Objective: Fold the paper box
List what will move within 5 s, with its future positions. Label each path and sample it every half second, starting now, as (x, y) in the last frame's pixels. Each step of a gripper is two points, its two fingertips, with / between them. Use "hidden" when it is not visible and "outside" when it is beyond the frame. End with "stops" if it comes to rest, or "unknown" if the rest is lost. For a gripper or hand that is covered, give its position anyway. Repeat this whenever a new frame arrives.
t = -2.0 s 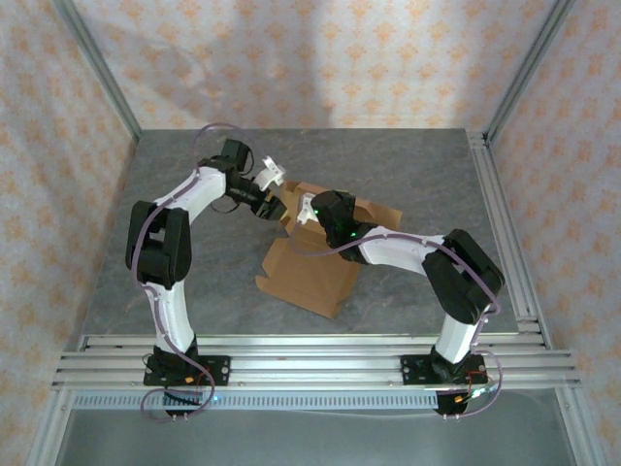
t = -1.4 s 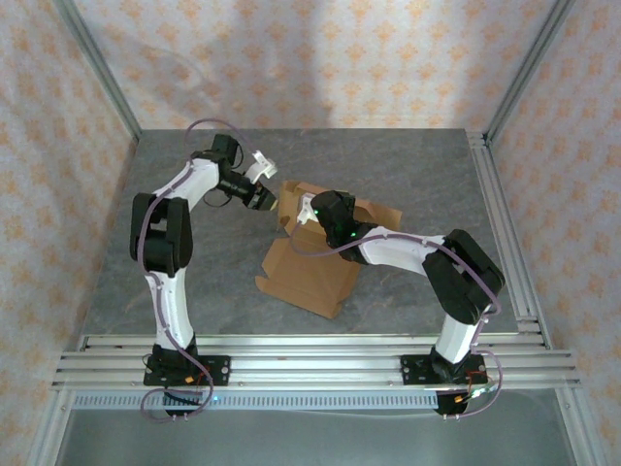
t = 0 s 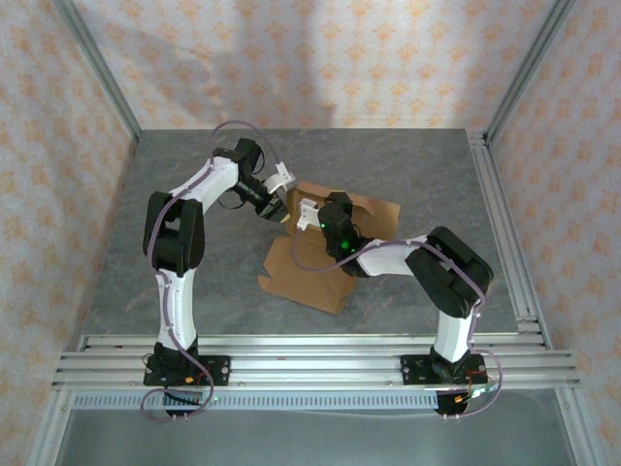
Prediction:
robot's left gripper: (285, 213)/(288, 218) (286, 213)/(289, 218) (288, 209)/(293, 215) (291, 207)/(295, 211) (296, 206)/(298, 208) (296, 205)/(297, 206) (296, 205)/(296, 205) (296, 204)/(296, 205) (301, 207)/(301, 208) (299, 209)/(299, 210) (298, 203)/(303, 207)
robot's right gripper: (338, 192)/(338, 192) (336, 193)/(336, 193) (338, 196)/(338, 196) (338, 195)/(338, 195) (340, 195)/(341, 195) (339, 199)/(341, 194) (332, 203)/(344, 186) (335, 172)/(360, 164) (325, 183)/(343, 187) (321, 192)/(334, 195) (320, 192)/(332, 195)

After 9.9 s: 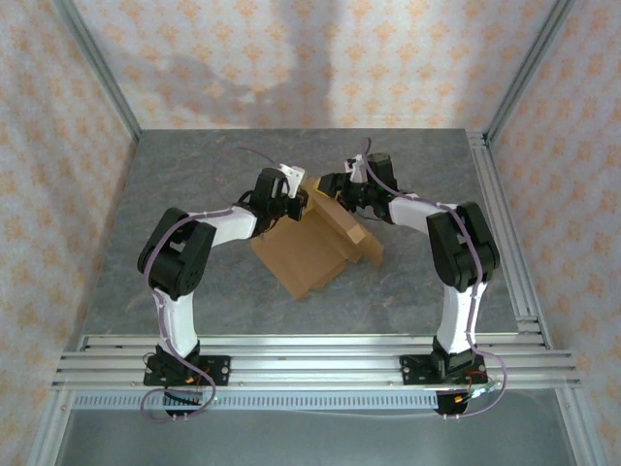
brown cardboard box: (315, 237) (320, 239) (331, 228) (330, 226) (327, 240) (322, 241) (322, 242) (325, 235) (321, 207) (323, 179) (323, 176)
robot's left gripper: (306, 197)/(307, 197) (308, 198)/(308, 198) (303, 194)/(304, 195) (298, 194)/(299, 194) (299, 202)/(299, 202) (294, 198)/(300, 200) (299, 198)/(301, 198) (298, 196)/(299, 197) (278, 181)/(279, 181) (284, 167)/(284, 166) (288, 167)/(288, 167)
robot's right gripper: (314, 189)/(321, 197) (322, 188)/(335, 198) (359, 172)/(376, 183) (365, 172)/(383, 183) (323, 187)/(341, 191) (315, 192)/(328, 196) (314, 192)/(327, 197) (341, 174)/(359, 182) (412, 160)/(430, 175) (387, 170)/(396, 185) (357, 152)/(361, 162)

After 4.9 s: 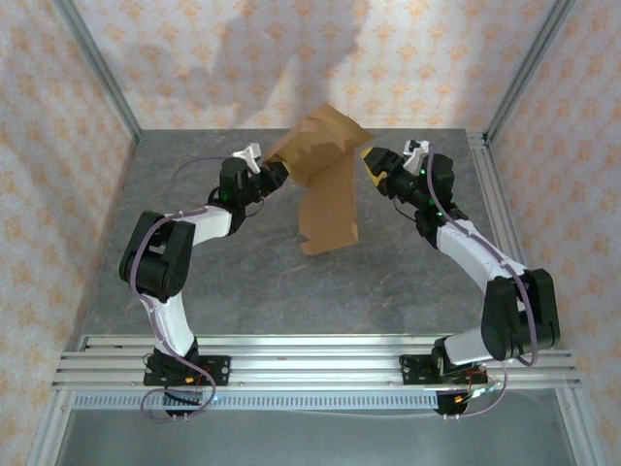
brown cardboard box: (323, 176) (324, 179) (325, 182) (327, 185) (324, 184) (320, 184) (319, 184) (318, 186) (314, 190) (307, 209) (310, 219)
robot's left gripper: (287, 167)/(288, 167) (288, 168)/(288, 167) (288, 174)/(288, 173) (286, 175)/(287, 174) (279, 171)/(280, 171) (274, 170)/(275, 169) (274, 170)/(275, 169) (274, 170)/(275, 170) (271, 173)/(272, 173) (264, 181)/(265, 181) (273, 188)/(274, 188)
robot's right gripper: (362, 154)/(367, 166) (353, 157)/(355, 161) (357, 168)/(358, 169) (358, 166)/(367, 177) (372, 155)/(388, 164) (306, 127)/(324, 130) (308, 136)/(315, 137) (303, 137)/(321, 139) (354, 127)/(377, 131) (383, 164)/(400, 169) (364, 175)/(376, 175)

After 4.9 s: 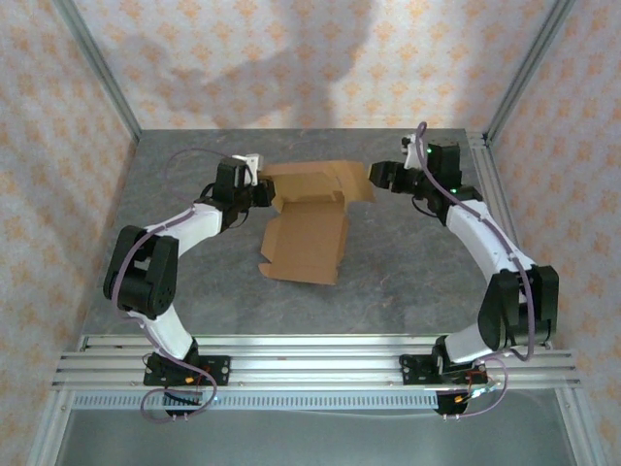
brown cardboard box: (310, 218) (309, 220) (308, 221) (307, 222) (309, 220) (311, 220) (313, 219) (316, 217) (320, 214) (323, 214) (325, 214)
robot's left gripper: (272, 187)/(273, 187) (274, 188)/(275, 188) (274, 189)/(275, 189) (274, 190)/(275, 190) (277, 188)/(278, 188) (279, 189)/(280, 189) (280, 190)/(281, 190) stops
robot's right gripper: (369, 171)/(382, 172) (340, 184)/(349, 182) (329, 190)/(339, 185) (327, 189)/(339, 182) (332, 200)/(347, 189) (335, 195)/(350, 185) (334, 188)/(346, 180) (333, 183)/(344, 176) (336, 175)/(345, 170) (342, 173)/(346, 171) (342, 169)/(348, 166)

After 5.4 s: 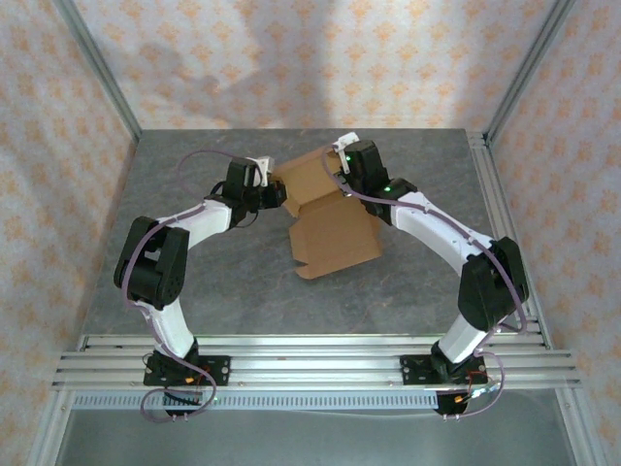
robot's right gripper: (349, 166)/(350, 166) (346, 165)/(352, 162) (346, 165)/(352, 162) (353, 162)/(353, 162) (350, 166)/(356, 163) (354, 162)/(357, 160) (358, 160)/(359, 160) (346, 163)/(366, 156) (348, 158)/(371, 152) (353, 181)/(373, 174) (363, 178)/(365, 177)

